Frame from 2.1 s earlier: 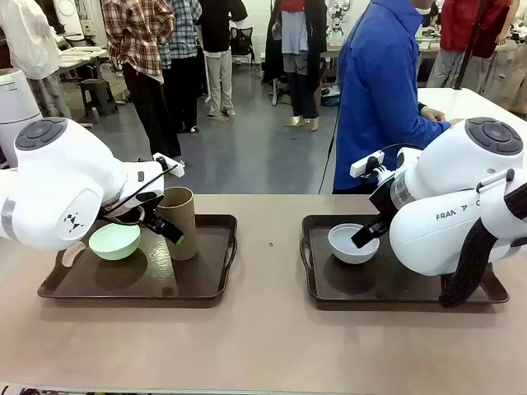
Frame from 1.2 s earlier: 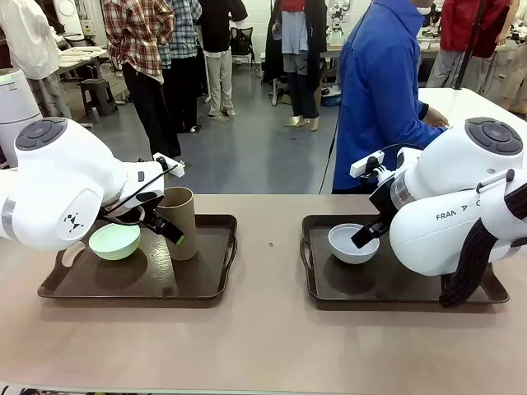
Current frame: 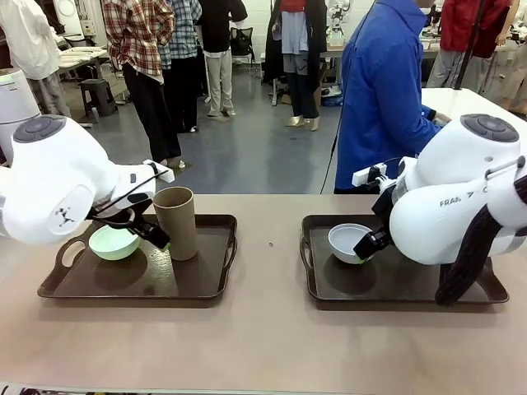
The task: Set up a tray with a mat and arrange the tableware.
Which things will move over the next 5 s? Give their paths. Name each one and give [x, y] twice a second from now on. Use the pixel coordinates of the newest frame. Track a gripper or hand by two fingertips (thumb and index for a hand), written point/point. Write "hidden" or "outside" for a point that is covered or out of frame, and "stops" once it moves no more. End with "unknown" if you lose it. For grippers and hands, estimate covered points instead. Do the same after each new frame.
light teal cloth mat: [451, 123] [451, 117] [456, 116] [458, 113] [451, 121] [406, 128] [353, 139] [290, 148] [254, 146] [204, 145] [203, 160]
hand on the left: [465, 129]/[474, 133] [473, 113]/[482, 118] [469, 106]/[476, 117] [465, 102]/[472, 114] [450, 110]/[455, 123] [398, 118]/[398, 131] [338, 125]/[333, 135] [278, 128]/[285, 129] [244, 130]/[261, 128] [193, 130]/[207, 128] [187, 148]/[192, 144]
hand on the right: [443, 123]/[453, 122] [440, 107]/[453, 105] [436, 102]/[450, 96] [437, 101]/[453, 96] [436, 109]/[450, 106] [395, 114]/[407, 113] [365, 125]/[372, 128] [309, 141]/[317, 151] [268, 145]/[273, 153] [221, 141]/[227, 150] [221, 151]/[231, 159]
robot's left gripper: [167, 247]/[141, 230] [150, 246]/[118, 234] [108, 179]/[82, 196] [59, 206]/[46, 238] [72, 221]/[61, 253] [93, 207]/[82, 238] stops
robot's right gripper: [388, 241]/[359, 257] [410, 238]/[376, 248] [511, 205]/[493, 195] outside outside outside outside stops

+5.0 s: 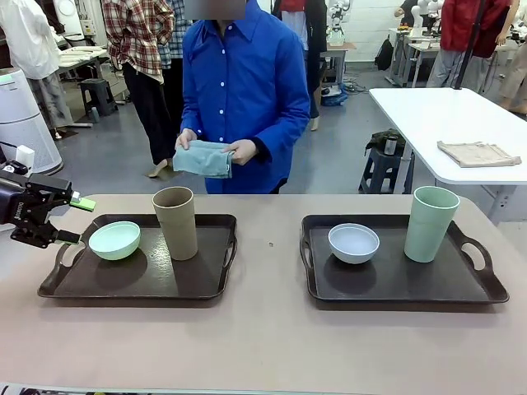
light teal cloth mat: [203, 160] [176, 168] [162, 172] [159, 173] [158, 174] [163, 173] [167, 159] [168, 146] [173, 145] [185, 148] [190, 151]
hand on the left: [187, 148]/[192, 144] [159, 153]/[166, 149] [142, 159]/[147, 154] [137, 161]/[138, 157] [135, 163]/[131, 162] [142, 158]/[137, 160] [140, 140]/[155, 130] [164, 116]/[162, 123] [165, 123]/[163, 127] [171, 113]/[169, 119] [175, 107]/[176, 112]
hand on the right: [221, 151]/[231, 159] [197, 162]/[206, 170] [186, 169]/[196, 175] [183, 168]/[195, 175] [182, 165]/[195, 173] [187, 161]/[201, 172] [193, 168]/[195, 187] [188, 138]/[185, 152] [194, 127]/[179, 136] [187, 116]/[177, 120] [182, 109]/[176, 111]
robot's left gripper: [93, 210]/[80, 240] [93, 210]/[80, 240] [93, 210]/[80, 240] [93, 210]/[80, 240] [93, 210]/[80, 240] [93, 210]/[79, 240] [80, 217]/[58, 239] [63, 194]/[30, 207] [50, 173]/[10, 181] [50, 172]/[7, 186] [50, 173]/[7, 187]
robot's right gripper: outside outside outside outside outside outside outside [523, 128]/[504, 142] [395, 141]/[381, 168] [336, 205]/[324, 222] [334, 198]/[324, 215]

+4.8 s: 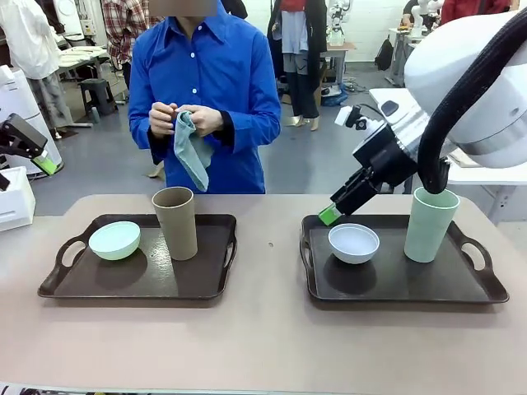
light teal cloth mat: [192, 151] [188, 151] [187, 152] [188, 155] [188, 155] [180, 148] [177, 136] [176, 135] [177, 135] [181, 139] [192, 144]
hand on the left: [175, 106]/[173, 114] [173, 108]/[181, 108] [171, 111]/[183, 107] [170, 117]/[179, 112] [170, 122]/[171, 118] [145, 114]/[156, 125] [114, 102]/[128, 114] [136, 79]/[145, 92] [157, 71]/[164, 84] [171, 82]/[175, 90] [174, 89]/[181, 97]
hand on the right: [183, 109]/[176, 110] [182, 109]/[175, 111] [181, 111]/[174, 114] [184, 115]/[177, 117] [195, 119]/[190, 121] [220, 120]/[215, 123] [243, 106]/[237, 110] [235, 132]/[228, 138] [205, 126]/[198, 131] [185, 93]/[176, 97] [187, 89]/[176, 95]
robot's left gripper: [51, 173]/[8, 187] [51, 173]/[8, 186] [61, 181]/[18, 182] [73, 189]/[33, 189] [90, 193]/[53, 196] [94, 194]/[58, 196] [98, 204]/[63, 207] [104, 208]/[69, 210] [107, 219]/[73, 221] [113, 226]/[80, 227] [119, 227]/[86, 229]
robot's right gripper: [333, 204]/[322, 220] [334, 197]/[324, 215] [278, 166]/[276, 192] [223, 169]/[221, 190] [208, 179]/[206, 195] [207, 181]/[205, 195] [206, 192]/[206, 206] [205, 205]/[203, 220] [190, 216]/[189, 232] [184, 221]/[184, 236] [177, 226]/[178, 240]

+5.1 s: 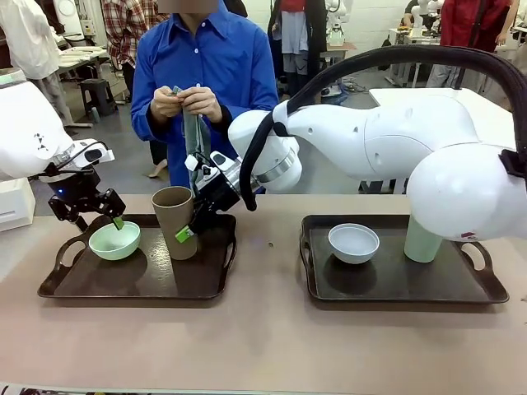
light green bowl: [114, 240] [114, 240] [114, 240] [113, 238] [113, 233] [101, 216] [86, 182] [85, 178] stops
tall brown cup: [175, 222] [174, 222] [173, 222] [172, 222] [174, 214] [176, 183] [179, 162] [179, 158] stops
light teal cloth mat: [195, 145] [198, 144] [188, 142] [178, 142] [175, 146] [168, 135] [162, 146] [151, 198] [141, 245] [138, 270] [138, 269]
hand on the left: [174, 91]/[182, 99] [177, 89]/[183, 93] [164, 93]/[168, 93] [138, 100]/[143, 98] [117, 98]/[122, 96] [94, 79]/[98, 78] [72, 93]/[73, 92] [45, 176]/[38, 175] [27, 242]/[14, 244] [56, 235]/[44, 250] [101, 212]/[92, 217]
hand on the right: [188, 89]/[177, 95] [187, 91]/[178, 96] [194, 93]/[187, 96] [214, 96]/[208, 99] [233, 98]/[227, 102] [242, 85]/[236, 89] [243, 104]/[237, 108] [234, 182]/[229, 190] [224, 245]/[223, 256] [219, 239]/[230, 247] [232, 211]/[240, 219]
robot's left gripper: [119, 228]/[86, 231] [115, 233]/[84, 236] [100, 243]/[92, 244] [99, 242]/[93, 243] [95, 240]/[94, 240] [80, 219]/[78, 219] [62, 176]/[60, 176] stops
robot's right gripper: [176, 226]/[177, 240] [173, 229]/[174, 239] [172, 228]/[173, 237] [171, 231]/[171, 236] [175, 222]/[176, 235] [176, 184]/[178, 199] [180, 159]/[181, 176] stops

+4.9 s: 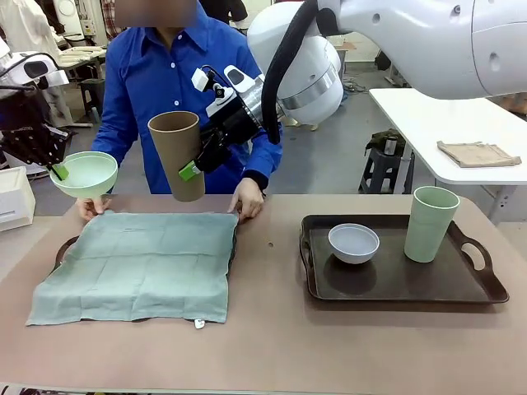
light green bowl: [84, 174] [84, 174] [84, 174] [92, 186] [104, 206] [117, 226] [123, 230] [129, 233] [135, 237] stops
tall brown cup: [178, 155] [178, 155] [178, 155] [181, 167] [186, 187] [191, 207] [192, 211] [194, 216] [195, 220] [200, 221] [206, 221]
hand on the left: [101, 211]/[91, 217] [102, 212]/[93, 215] [152, 189]/[145, 195] [179, 181]/[176, 188] [193, 177]/[192, 185] [207, 174]/[207, 182] [224, 167]/[225, 176] [241, 160]/[243, 169] [259, 153]/[260, 163] outside [335, 137]/[340, 145]
hand on the right: [231, 211]/[240, 220] [238, 213]/[243, 218] [248, 186]/[252, 191] outside outside outside outside outside outside outside outside
robot's left gripper: [63, 177]/[61, 177] [63, 177]/[61, 177] [63, 177]/[61, 177] [65, 183]/[63, 183] [84, 207]/[82, 207] [96, 229]/[95, 229] [112, 232]/[111, 233] [117, 238]/[115, 238] [118, 241]/[116, 241] [128, 240]/[101, 242] [119, 247]/[98, 249]
robot's right gripper: [179, 160]/[180, 177] [179, 160]/[180, 177] [179, 160]/[180, 177] [181, 168]/[182, 184] [186, 201]/[189, 218] [188, 210]/[193, 227] [191, 222]/[196, 239] [191, 221]/[196, 238] [193, 222]/[197, 239] [198, 221]/[204, 241] [211, 223]/[214, 240]

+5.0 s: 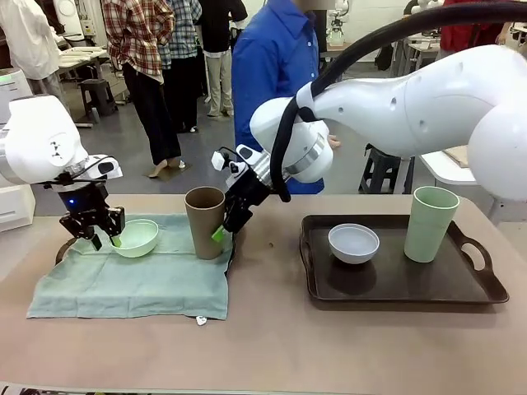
beige cloth mat: [478, 154] [478, 154] [478, 154] [478, 154] [480, 155] [481, 152] [477, 141] [463, 135] [435, 143] [393, 153] [363, 157]
hand on the left: [335, 137]/[340, 145] [378, 144]/[384, 151] [413, 147]/[418, 155] [459, 150]/[464, 157] [490, 152]/[496, 161] [480, 147]/[483, 158] [480, 131]/[485, 141] [466, 123]/[471, 134] [424, 131]/[425, 142] [373, 140]/[371, 153] [343, 147]/[337, 156]
hand on the right: outside outside [390, 142]/[398, 144] [426, 135]/[436, 132] [450, 130]/[459, 127] [459, 136]/[470, 134] [462, 123]/[476, 121] [453, 118]/[468, 117] [433, 126]/[446, 126] [400, 135]/[409, 135] [374, 141]/[384, 144]
robot's left gripper: [119, 247]/[98, 249] [103, 229]/[72, 232] [104, 207]/[73, 207] [124, 177]/[94, 175] [132, 172]/[100, 169] [132, 172]/[100, 170] [132, 172]/[100, 170] [132, 172]/[100, 170] [132, 172]/[100, 170] [112, 169]/[82, 169] [92, 163]/[66, 175]
robot's right gripper: [211, 223]/[214, 240] [231, 206]/[231, 221] [262, 193]/[250, 204] [321, 171]/[293, 175] [326, 158]/[295, 160] [328, 162]/[297, 164] [328, 162]/[297, 164] [328, 162]/[297, 164] [328, 162]/[297, 164] [369, 152]/[333, 157] [462, 144]/[420, 142]

